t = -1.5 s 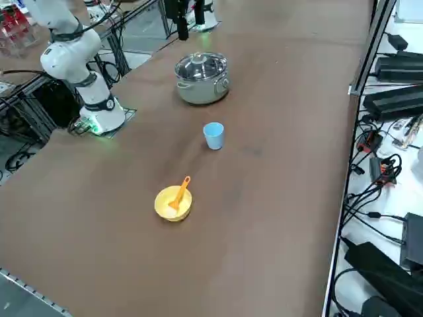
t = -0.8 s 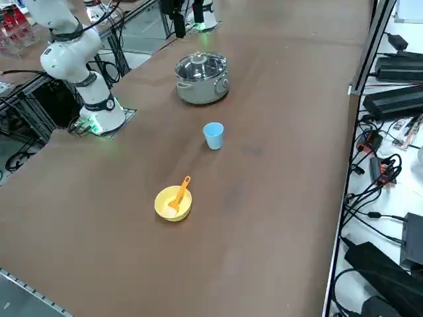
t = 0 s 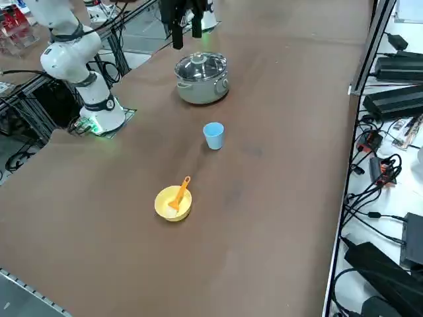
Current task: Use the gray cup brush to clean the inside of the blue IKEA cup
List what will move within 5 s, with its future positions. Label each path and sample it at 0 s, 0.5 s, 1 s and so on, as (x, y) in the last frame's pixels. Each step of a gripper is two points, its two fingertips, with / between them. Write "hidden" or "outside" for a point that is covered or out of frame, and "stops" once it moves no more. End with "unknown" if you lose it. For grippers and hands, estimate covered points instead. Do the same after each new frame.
gripper: (177, 49)/(197, 39) (174, 61)/(194, 53) (172, 96)/(194, 92) (173, 142)/(192, 141) (183, 157)/(199, 158) (184, 169)/(197, 170) (183, 175)/(195, 177) (183, 181)/(193, 183) (181, 184)/(190, 186) stops

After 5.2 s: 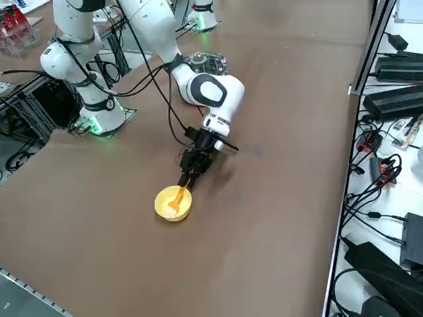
orange brush with white bristles: (178, 198) (178, 199) (182, 189) (187, 175) (192, 161) (203, 137) (216, 110) (215, 118) (213, 124) (211, 130) (211, 128)
gripper: (181, 186)/(188, 187) (183, 187)/(186, 187) (188, 186)/(189, 187) (194, 179)/(194, 179) (196, 150)/(198, 150) (211, 111)/(212, 110) (217, 99)/(218, 99) (216, 108)/(217, 107) (210, 118)/(211, 118) (214, 121)/(214, 121) (218, 116)/(219, 116)

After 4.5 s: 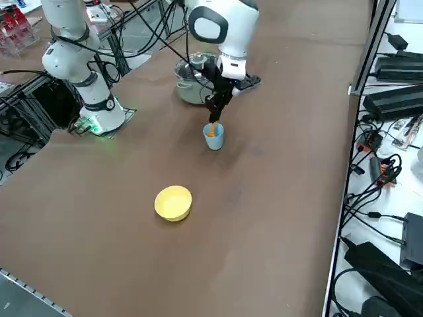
gripper: (214, 121)/(214, 121) (218, 116)/(219, 116) (219, 114)/(220, 113) (212, 114)/(213, 114) (208, 120)/(209, 120) (212, 122)/(213, 121) (217, 119)/(218, 119) (219, 116)/(220, 116) (214, 116)/(215, 116) (210, 119)/(211, 119) (217, 118)/(217, 118)

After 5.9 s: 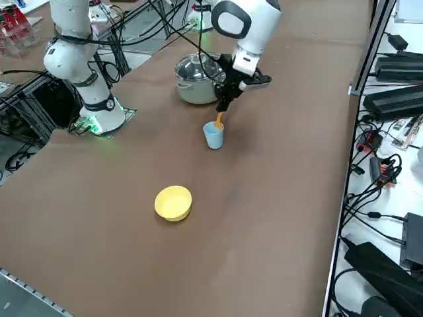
orange brush with white bristles: (218, 121) (213, 125) (209, 129) (214, 127) (220, 124) (217, 120) (210, 116) (196, 135) (184, 153) (181, 166) (177, 179)
gripper: (220, 111)/(221, 111) (214, 114)/(215, 114) (212, 120)/(213, 120) (217, 120)/(218, 120) (223, 115)/(224, 115) (223, 106)/(223, 106) (213, 104)/(214, 104) (197, 117)/(198, 117) (190, 140)/(191, 140) (184, 162)/(185, 162) (181, 168)/(182, 168)

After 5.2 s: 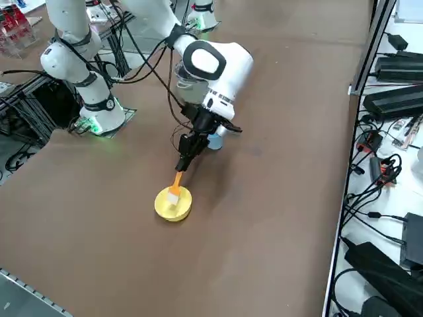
orange brush with white bristles: (176, 186) (175, 193) (174, 197) (175, 198) (177, 198) stops
gripper: (180, 170)/(181, 170) (178, 179)/(179, 179) (178, 182)/(179, 182) (177, 185)/(178, 185) (174, 185)/(183, 183) (182, 177)/(193, 174) (192, 167)/(204, 164) (204, 148)/(218, 142) (218, 125)/(232, 116) (220, 102)/(234, 91) (213, 75)/(229, 61)

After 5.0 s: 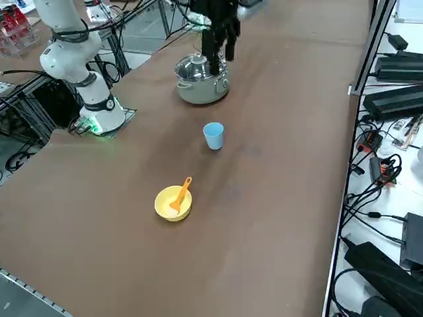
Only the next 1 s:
gripper: (213, 75)/(229, 61) (199, 52)/(217, 38) (184, 36)/(203, 22)

